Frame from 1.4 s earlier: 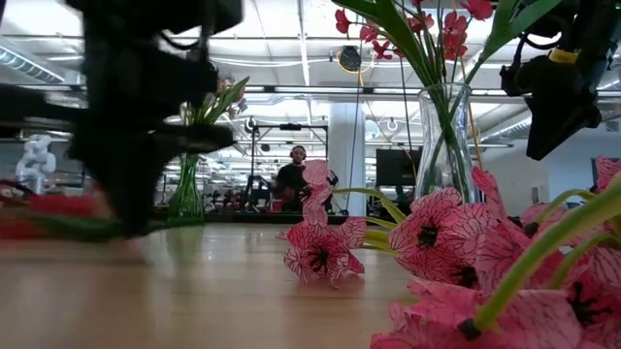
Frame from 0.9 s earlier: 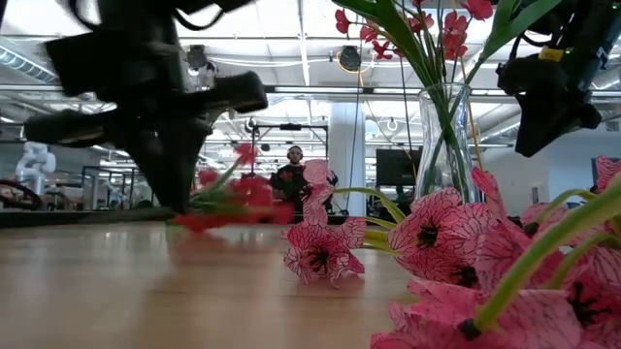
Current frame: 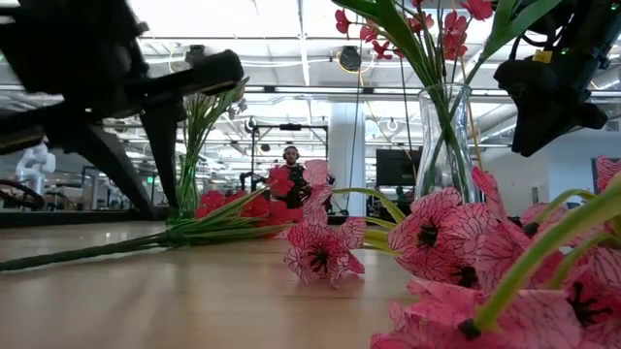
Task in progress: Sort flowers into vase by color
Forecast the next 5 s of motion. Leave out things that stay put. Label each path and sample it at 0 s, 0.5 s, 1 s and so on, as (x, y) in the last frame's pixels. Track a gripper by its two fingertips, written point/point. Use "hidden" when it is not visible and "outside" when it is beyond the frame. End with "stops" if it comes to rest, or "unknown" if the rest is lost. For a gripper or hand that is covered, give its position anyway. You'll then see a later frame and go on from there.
red flower bunch: (199, 225) (199, 225) (199, 225) (199, 225) (218, 217) (247, 206) hidden hidden hidden hidden (468, 20)
robot's left gripper: (175, 207)/(154, 215) (182, 186)/(177, 188) (180, 198)/(193, 195) (173, 217)/(203, 210) (174, 257)/(200, 257) (275, 99)/(277, 97) outside outside outside outside outside
robot's right gripper: (516, 152)/(523, 155) (516, 152)/(523, 155) (515, 151)/(520, 154) (515, 151)/(519, 154) (516, 151)/(519, 154) (516, 151)/(519, 154) (517, 151)/(520, 154) (515, 151)/(518, 153) (504, 145)/(507, 148) stops

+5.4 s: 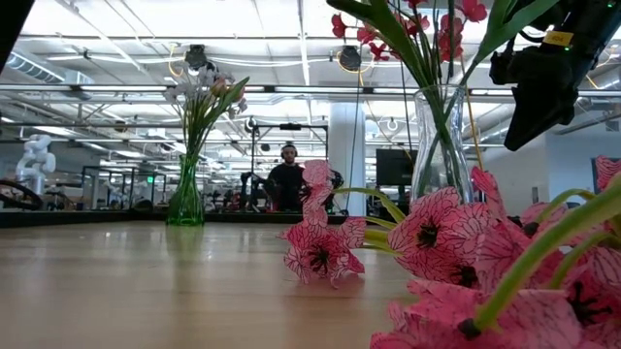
red flower bunch: (451, 24) (454, 34) (449, 46) (446, 55) (442, 63) stops
robot's left gripper: outside outside outside outside outside outside (234, 19)/outside (128, 82)/(130, 78) (41, 187)/(11, 193) outside outside
robot's right gripper: (507, 147)/(510, 149) (507, 147)/(510, 149) (507, 147)/(509, 149) (507, 147)/(509, 149) (539, 154)/(536, 157) (599, 157)/(597, 160) outside outside outside outside outside/(535, 204)

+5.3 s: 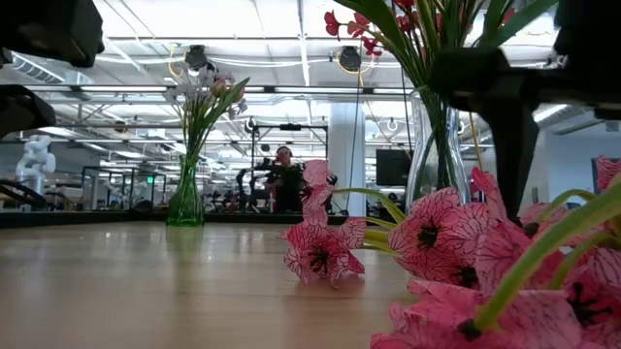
pink flower bunch: (500, 260) (477, 188) (455, 116) (418, 64) (323, 90) (290, 87) (325, 58) hidden hidden hidden (340, 34)
robot's left gripper: outside outside outside outside (21, 154)/outside outside (28, 92)/outside outside outside outside outside
robot's right gripper: outside/(510, 232) outside/(522, 295) outside (549, 96)/(547, 97) (302, 86)/(302, 87) (251, 88)/(252, 89) outside outside outside outside outside

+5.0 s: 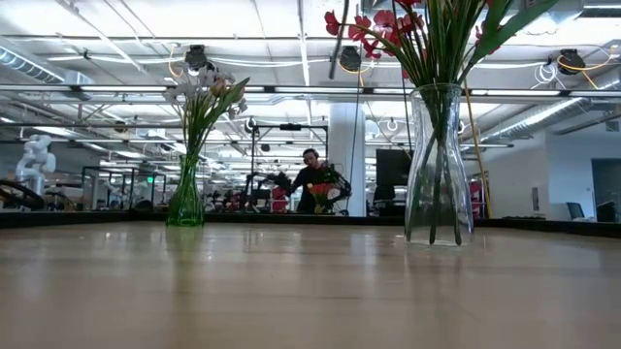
pink flower bunch: (340, 34) (337, 37) (314, 39) (258, 39) (203, 39) (162, 37) (149, 34) (144, 35) (142, 35) (141, 36) (147, 35)

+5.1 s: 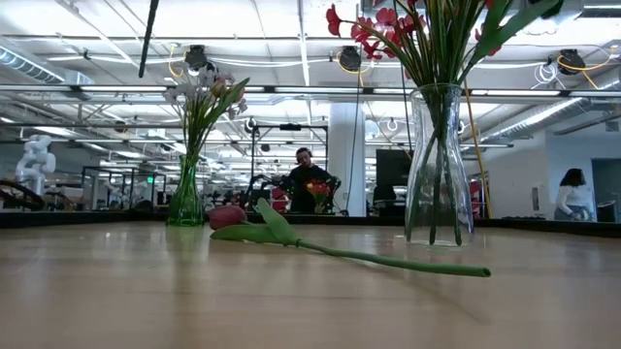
pink flower bunch: (148, 34) (168, 34) (188, 34) (188, 34) (187, 30) (190, 50) (194, 77) (195, 92) stops
robot's left gripper: outside outside (203, 58)/(203, 58) (203, 64)/(203, 64) (200, 45)/(200, 45) (205, 73)/(206, 73) (208, 100)/(208, 100) (199, 125)/(201, 125) (195, 127)/(204, 125) (192, 123)/(200, 120) (185, 112)/(194, 108)
robot's right gripper: outside (481, 42)/(481, 42) (479, 64)/(479, 64) (479, 69)/(479, 69) (480, 70)/(480, 70) (481, 71)/(481, 71) (482, 78)/(482, 78) (484, 83)/(484, 83) (484, 83)/(484, 83) (484, 84)/(484, 84) (485, 88)/(485, 88)

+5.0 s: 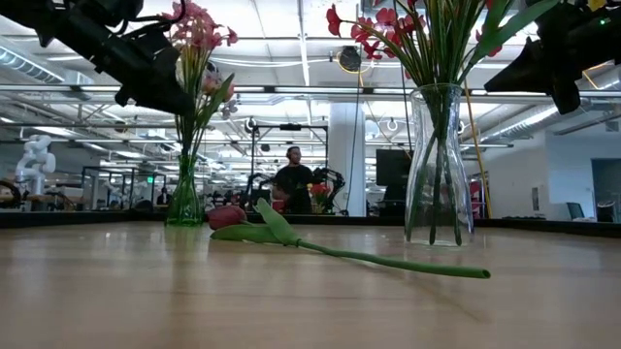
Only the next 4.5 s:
robot's left gripper: (185, 112)/(194, 108) (173, 115)/(182, 110) (171, 120)/(181, 110) (188, 124)/(197, 110) (216, 110)/(228, 89) (249, 144)/(271, 126) (250, 196)/(277, 180) (257, 214)/(287, 204) (274, 247)/(305, 238) (264, 248)/(291, 242)
robot's right gripper: (485, 88)/(485, 88) (486, 91)/(486, 91) (487, 92)/(487, 92) (487, 93)/(487, 93) (492, 101)/(492, 101) (492, 101)/(492, 101) (492, 101)/(492, 101) (491, 107)/(491, 107) (491, 110)/(491, 110) (493, 113)/(493, 113)

